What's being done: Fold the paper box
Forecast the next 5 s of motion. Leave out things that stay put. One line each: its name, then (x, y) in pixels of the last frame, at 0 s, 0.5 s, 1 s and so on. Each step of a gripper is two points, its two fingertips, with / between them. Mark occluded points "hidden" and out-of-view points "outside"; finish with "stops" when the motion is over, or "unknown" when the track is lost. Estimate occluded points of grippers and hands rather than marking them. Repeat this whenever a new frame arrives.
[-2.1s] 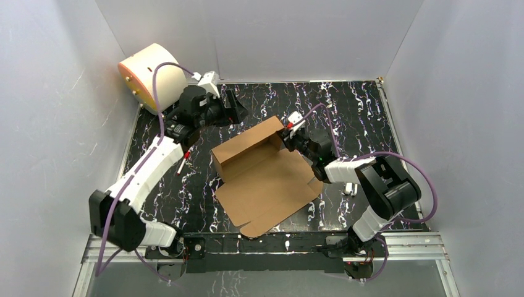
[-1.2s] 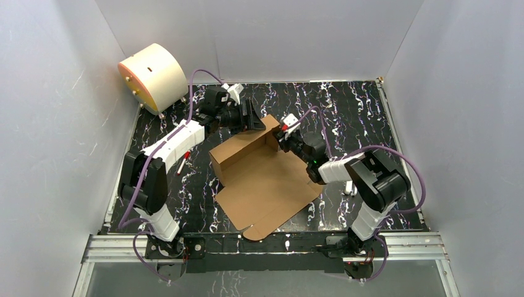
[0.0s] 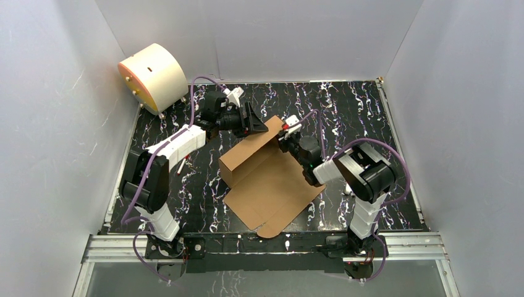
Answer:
robot's left gripper: (259, 134)/(268, 130) (259, 133)/(268, 129) (250, 135)/(263, 131) (241, 129)/(257, 127) (247, 120)/(262, 117) (255, 122)/(269, 117) (265, 123)/(276, 118) (265, 124)/(275, 118) (263, 126)/(277, 122) (247, 120)/(266, 120) (237, 128)/(259, 135)
robot's right gripper: (276, 131)/(279, 129) (279, 128)/(282, 126) (275, 129)/(282, 125) (276, 128)/(285, 124) (274, 129)/(282, 125) (275, 123)/(280, 120) (277, 122)/(280, 121) (277, 122)/(281, 121) (273, 129)/(280, 125) (274, 134)/(285, 127) (285, 139)/(302, 133)

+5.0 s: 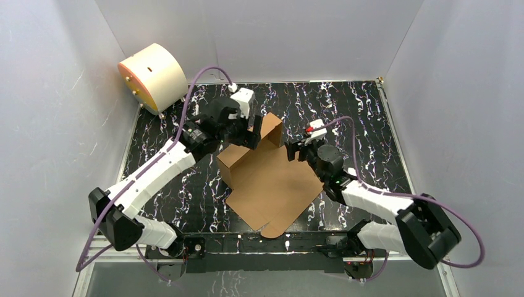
brown cardboard box: (269, 176) (270, 176) (270, 174) (260, 166) (243, 154) (240, 153) (246, 154) (248, 153) stops
robot's left gripper: (238, 130)/(260, 137) (245, 136)/(266, 148) (243, 130)/(255, 139) (227, 126)/(233, 129) (203, 138)/(209, 137) (213, 164)/(218, 162) (218, 166)/(230, 158) (192, 147)/(212, 140) (170, 151)/(195, 147) (170, 151)/(195, 148) (173, 152)/(198, 150)
robot's right gripper: (286, 140)/(304, 134) (297, 148)/(318, 143) (306, 148)/(328, 144) (313, 146)/(336, 143) (312, 145)/(335, 141) (296, 142)/(317, 134) (285, 133)/(304, 124) (269, 121)/(287, 109) (246, 121)/(262, 108) (251, 121)/(255, 117) (248, 125)/(248, 124)

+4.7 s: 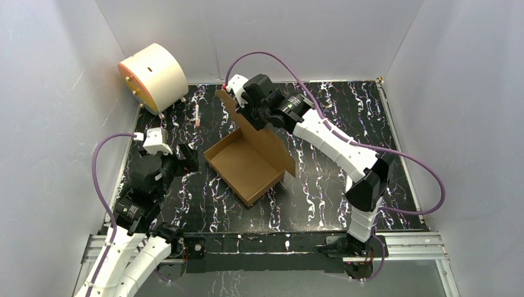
brown cardboard box: (251, 153) (252, 157) (261, 146) (260, 145) (260, 145) (260, 145) (260, 145) (260, 143) (263, 140) stops
robot's left gripper: (172, 152)/(197, 149) (174, 152)/(199, 150) (176, 152)/(200, 151) (178, 150)/(203, 150) (186, 134)/(211, 136) (196, 118)/(218, 121) (202, 116)/(223, 122) (208, 120)/(219, 124) (215, 123)/(219, 124) (221, 126)/(223, 127) (221, 126)/(224, 126)
robot's right gripper: (251, 121)/(251, 120) (250, 123)/(250, 123) (255, 118)/(255, 114) (263, 122)/(268, 105) (296, 119)/(308, 102) (302, 115)/(312, 103) (302, 116)/(310, 105) (300, 118)/(303, 113) (302, 118)/(302, 118) (301, 118)/(301, 118) (297, 117)/(299, 115)

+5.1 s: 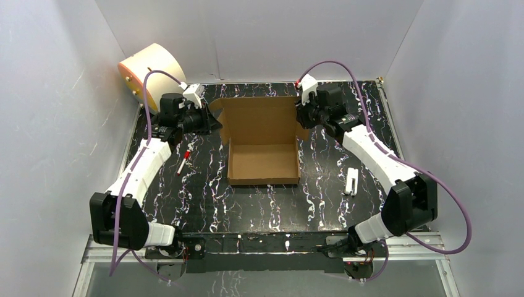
brown cardboard box: (262, 139) (260, 142) (260, 141) (261, 138) (262, 138) (263, 120) (261, 117) (257, 134) (254, 149) stops
robot's left gripper: (220, 126)/(222, 125) (214, 126)/(217, 125) (218, 128)/(221, 128) (225, 124)/(228, 123) (231, 127)/(235, 127) (224, 135)/(232, 134) (201, 115)/(215, 113) (196, 114)/(213, 114) (194, 121)/(212, 124) (200, 123)/(212, 126) (199, 123)/(208, 126)
robot's right gripper: (297, 118)/(301, 115) (302, 122)/(306, 119) (302, 125)/(302, 125) (301, 121)/(302, 121) (300, 121)/(301, 121) (298, 124)/(299, 124) (299, 125)/(299, 125) (301, 121)/(301, 121) (298, 128)/(298, 128) stops

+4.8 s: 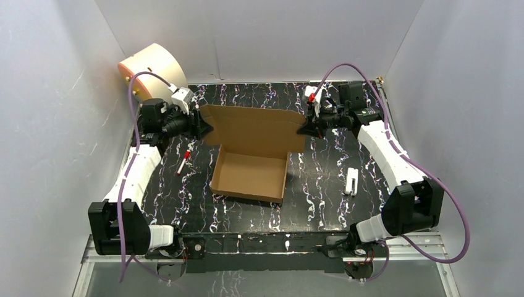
robot's left gripper: (202, 124)/(212, 127) (207, 126)/(210, 128) (208, 127)/(209, 127) (210, 127)/(212, 127) (221, 128)/(223, 128) (226, 128)/(228, 128) (225, 134)/(228, 133) (214, 143)/(231, 140) (210, 158)/(226, 155) (215, 165)/(225, 162) (218, 167)/(222, 166)

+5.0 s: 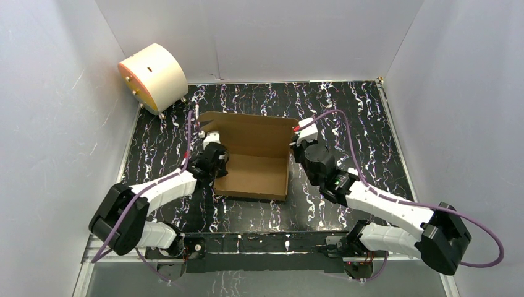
brown cardboard box: (251, 154) (253, 144) (253, 146) (255, 144) (258, 143) stops
robot's left gripper: (218, 167)/(222, 166) (218, 165)/(220, 165) (219, 165)/(221, 165) (221, 165)/(223, 165) (223, 160)/(224, 160) (225, 164)/(227, 164) (217, 159)/(229, 158) (197, 149)/(214, 142) (194, 137)/(212, 131) (195, 135)/(213, 134) (206, 130)/(219, 131)
robot's right gripper: (295, 138)/(299, 137) (293, 141)/(305, 137) (290, 157)/(303, 153) (290, 166)/(294, 165) (294, 160)/(295, 160) (295, 163)/(299, 163) (297, 162)/(309, 159) (306, 152)/(321, 146) (303, 134)/(315, 125) (304, 129)/(315, 121) (300, 132)/(305, 127)

